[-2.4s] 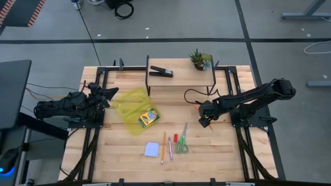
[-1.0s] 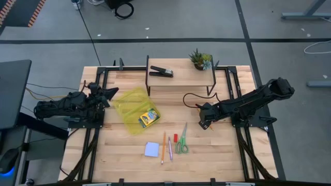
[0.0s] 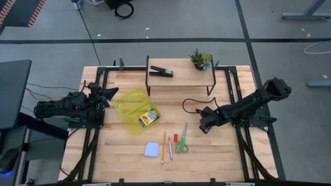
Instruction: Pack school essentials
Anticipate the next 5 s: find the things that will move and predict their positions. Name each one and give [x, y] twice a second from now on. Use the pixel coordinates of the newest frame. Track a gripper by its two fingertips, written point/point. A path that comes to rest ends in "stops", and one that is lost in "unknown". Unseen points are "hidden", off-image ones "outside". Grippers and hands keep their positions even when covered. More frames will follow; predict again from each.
orange pencil: [204, 118] [203, 118] [201, 119] [189, 120] [170, 120] [151, 120] [145, 119] [139, 117] stops
robot's right gripper: [205, 124]/[209, 120] [206, 124]/[208, 123] [206, 124]/[206, 124] [197, 124]/[197, 123] [181, 128]/[181, 128] [159, 124]/[159, 123] [148, 119]/[148, 118] [141, 116]/[141, 116] [141, 114]/[140, 113] [145, 112]/[144, 110] [142, 113]/[141, 112]

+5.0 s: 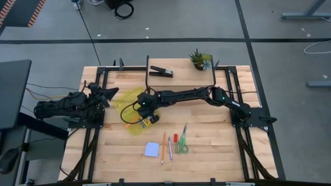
robot's left gripper: [119, 88]/[119, 89] [119, 88]/[119, 89] [123, 99]/[123, 100] [130, 117]/[131, 117] [132, 120]/[134, 122] [130, 121]/[133, 125] [131, 115]/[134, 119] [137, 116]/[139, 121] [141, 124]/[142, 127] [142, 130]/[142, 132] [144, 133]/[144, 135]
robot's right gripper: [142, 113]/[141, 112] [136, 129]/[135, 127] [136, 122]/[135, 121] [147, 106]/[147, 105] [150, 98]/[151, 96] [150, 99]/[151, 97] [150, 99]/[151, 97] [154, 100]/[154, 99] [165, 98]/[166, 97] [170, 93]/[170, 92] [176, 97]/[177, 96]

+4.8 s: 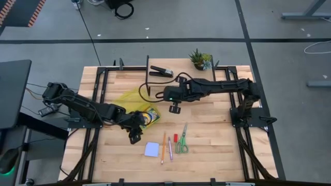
orange pencil: [163, 148] [163, 148] [163, 148] [163, 148] [163, 148] [162, 147] [158, 145] [158, 143] stops
blue sticky note pad: [152, 149] [152, 149] [152, 149] [152, 149] [152, 149] [150, 148] [147, 146] stops
robot's left gripper: [142, 131]/[143, 134] [150, 130]/[150, 133] [158, 128]/[160, 131] [162, 138]/[165, 139] [162, 138]/[167, 139] [163, 137]/[167, 138] [163, 136]/[165, 136] [165, 133]/[165, 133] [166, 134]/[166, 134] [161, 139]/[164, 142] [161, 139]/[163, 141]
robot's right gripper: [171, 96]/[172, 94] [190, 97]/[191, 96] [201, 96]/[201, 95] [203, 94]/[203, 93] [202, 94]/[203, 92] stops

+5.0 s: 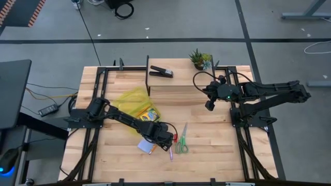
orange pencil: [159, 142] [159, 141] [160, 141] [161, 141] [161, 141] [161, 142] [162, 141] [164, 141] stops
robot's left gripper: [161, 139]/[163, 141] [160, 139]/[161, 139] [162, 141]/[162, 141] [164, 138]/[164, 138] [163, 140]/[164, 142] [153, 147]/[156, 152] [151, 150]/[154, 154] [154, 150]/[154, 151] [155, 148]/[155, 148] [155, 147]/[155, 147] [156, 142]/[157, 144]

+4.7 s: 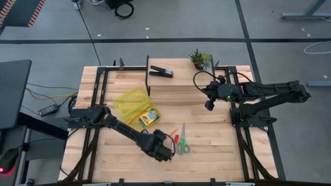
robot's left gripper: [154, 144]/[155, 145] [156, 139]/[158, 143] [157, 142]/[160, 146] [159, 146]/[162, 149] [163, 141]/[166, 144] [159, 139]/[160, 140] [165, 133]/[165, 133] [164, 126]/[169, 131] [166, 127]/[171, 132] [172, 132]/[176, 138] [170, 133]/[174, 137]

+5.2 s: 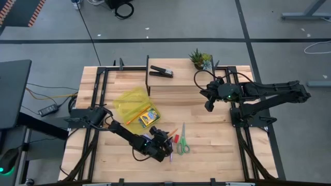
orange pencil: [165, 139] [165, 139] [165, 139] [165, 140] [161, 138] [149, 129] [141, 121] [141, 117] stops
robot's left gripper: [170, 133]/[173, 137] [167, 136]/[170, 139] [168, 138]/[168, 138] [169, 139]/[169, 139] [168, 136]/[168, 136] [152, 122]/[153, 122] [144, 112]/[145, 113] [143, 110]/[143, 110] [142, 109]/[144, 112] [146, 110]/[149, 113] [162, 128]/[164, 130]

